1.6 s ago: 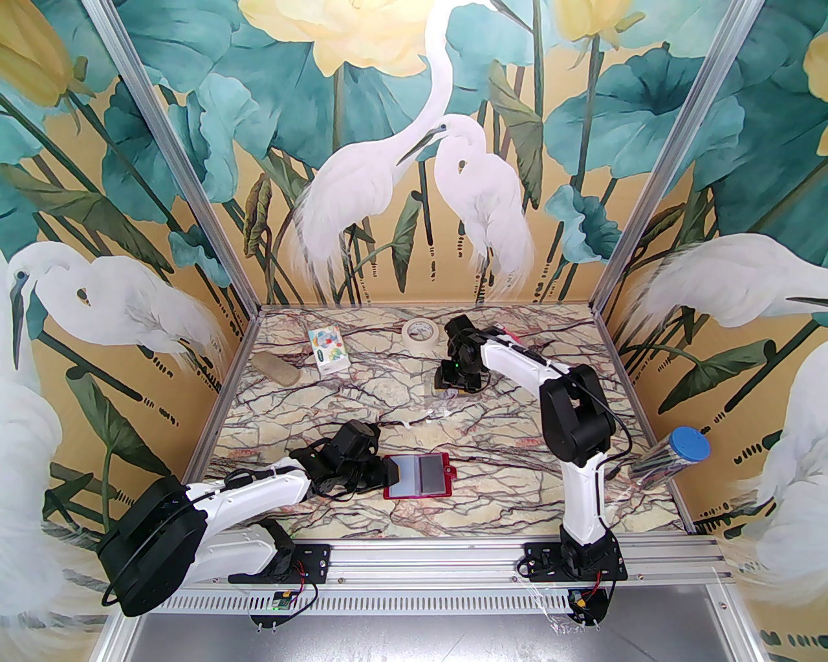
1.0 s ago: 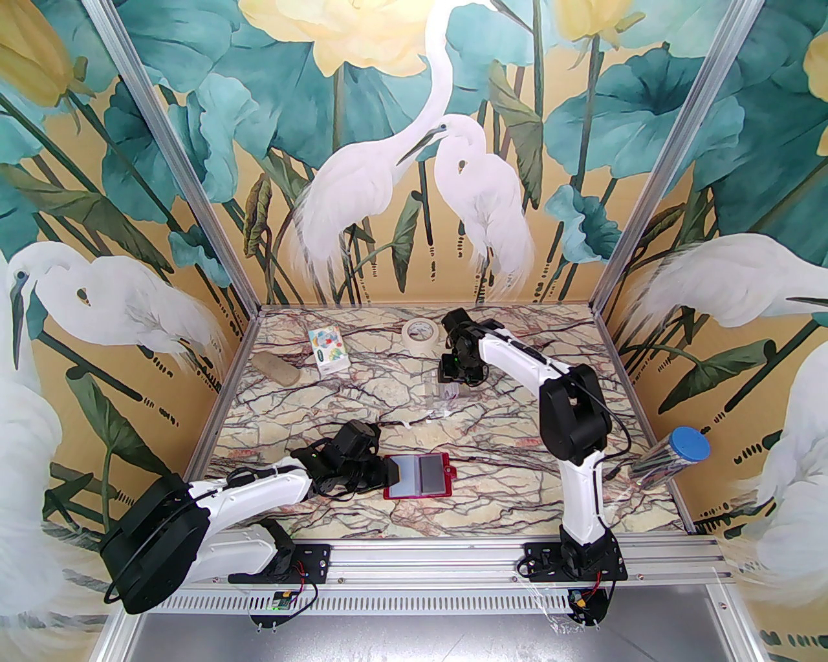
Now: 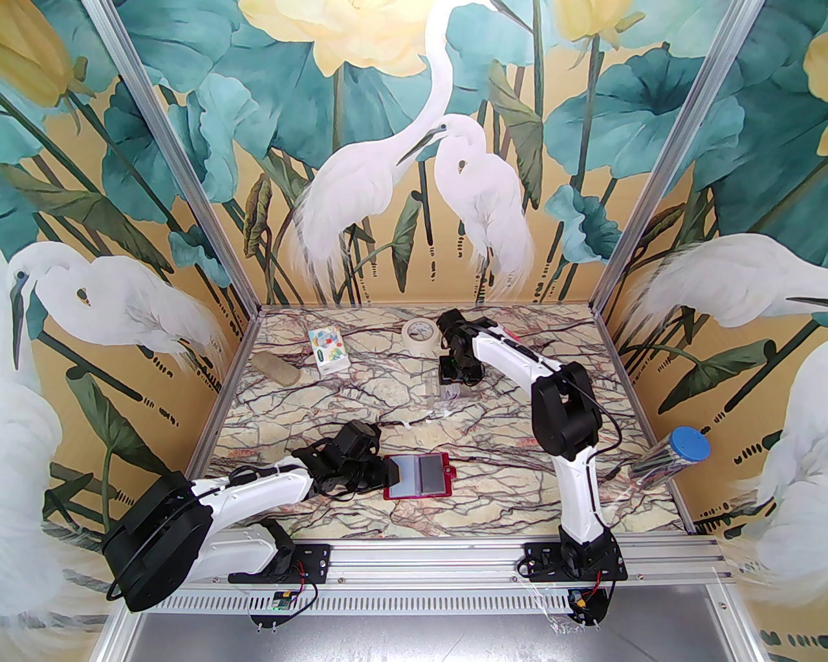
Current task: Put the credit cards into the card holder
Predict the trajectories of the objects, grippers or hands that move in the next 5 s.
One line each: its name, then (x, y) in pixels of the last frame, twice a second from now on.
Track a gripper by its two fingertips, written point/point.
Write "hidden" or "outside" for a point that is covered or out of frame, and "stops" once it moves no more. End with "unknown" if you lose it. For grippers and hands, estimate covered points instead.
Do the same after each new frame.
left gripper: (397, 472)/(397, 476) (397, 472)/(397, 476) (398, 472)/(398, 476) (399, 472)/(399, 476) (399, 472)/(399, 476) (399, 472)/(399, 476) (399, 472)/(399, 476) (400, 471)/(400, 475) (401, 468)/(401, 472) (405, 453)/(405, 456) (410, 437)/(410, 441)

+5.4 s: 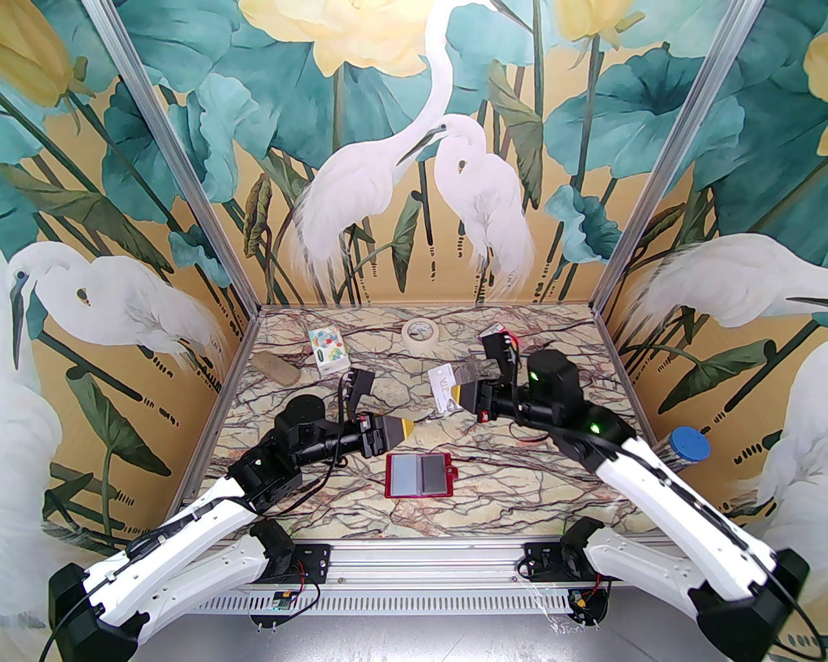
white patterned credit card: (444, 388) (438, 393) (433, 398) (431, 403) (431, 417) (428, 428) stops
left gripper: (414, 425)/(414, 429) (418, 415)/(418, 420) (422, 407)/(420, 412) (422, 409)/(420, 415) (421, 421)/(420, 426) (418, 430)/(418, 435) (418, 431)/(418, 436) (418, 430)/(418, 435) (419, 429)/(419, 434) (419, 429)/(419, 433) (416, 430)/(416, 428)
right gripper: (450, 392)/(452, 396) (445, 398)/(447, 402) (441, 403)/(443, 408) (440, 407)/(442, 412) (439, 419)/(442, 420) (438, 431)/(444, 421) (437, 432)/(445, 421) (438, 431)/(445, 421) (438, 431)/(445, 421) (437, 431)/(444, 422) (436, 431)/(441, 427)

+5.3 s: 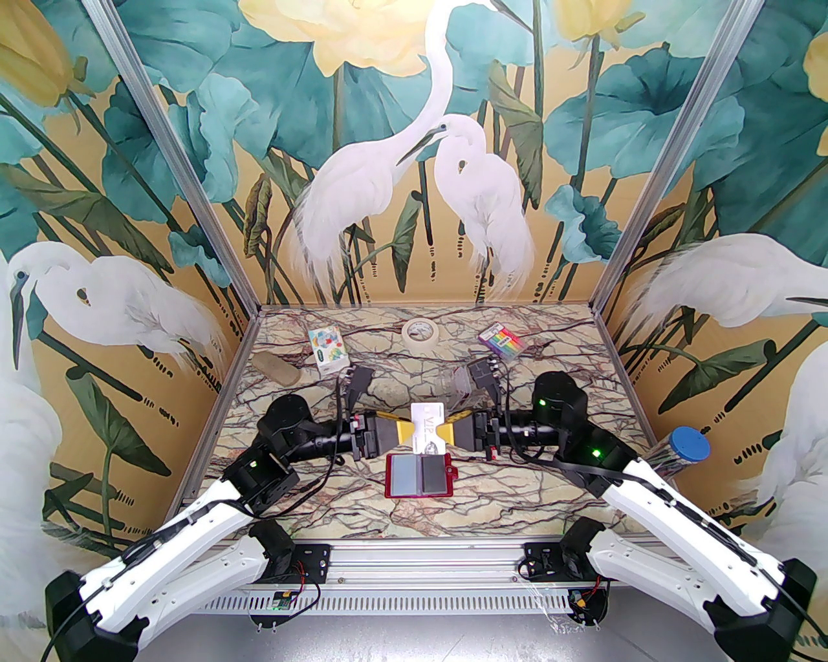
white patterned credit card: (428, 429) (430, 443) (432, 461) (429, 464) (427, 465) (426, 468) stops
left gripper: (414, 431)/(414, 425) (397, 435)/(401, 439) (394, 460)/(395, 463) (395, 465)/(396, 469) stops
right gripper: (436, 431)/(439, 429) (435, 440)/(436, 444) (437, 455)/(438, 459) (433, 457)/(434, 461) (431, 458)/(432, 461) stops

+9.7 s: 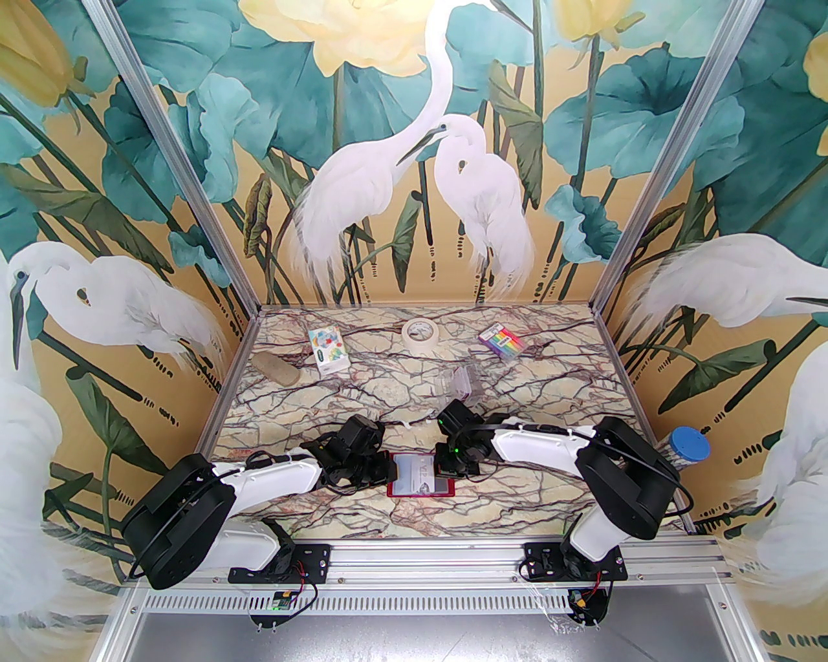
white patterned credit card: (422, 475) (421, 475) (417, 475) (411, 475) (409, 475) (408, 475) (406, 475) (400, 477) stops
left gripper: (396, 469)/(396, 473) (396, 469)/(396, 473) (396, 469)/(396, 473) (396, 469)/(396, 473) (396, 469)/(396, 473) (396, 469)/(396, 473) (397, 469)/(397, 473) (394, 470)/(394, 474) (391, 472)/(391, 476) (386, 475)/(386, 478) (380, 478)/(380, 482)
right gripper: (436, 468)/(439, 472) (434, 468)/(436, 472) (430, 469)/(432, 473) (424, 469)/(427, 473) (421, 469)/(423, 473) (419, 469)/(422, 473) (418, 469)/(420, 473) (415, 470)/(417, 474) (410, 471)/(412, 475) stops

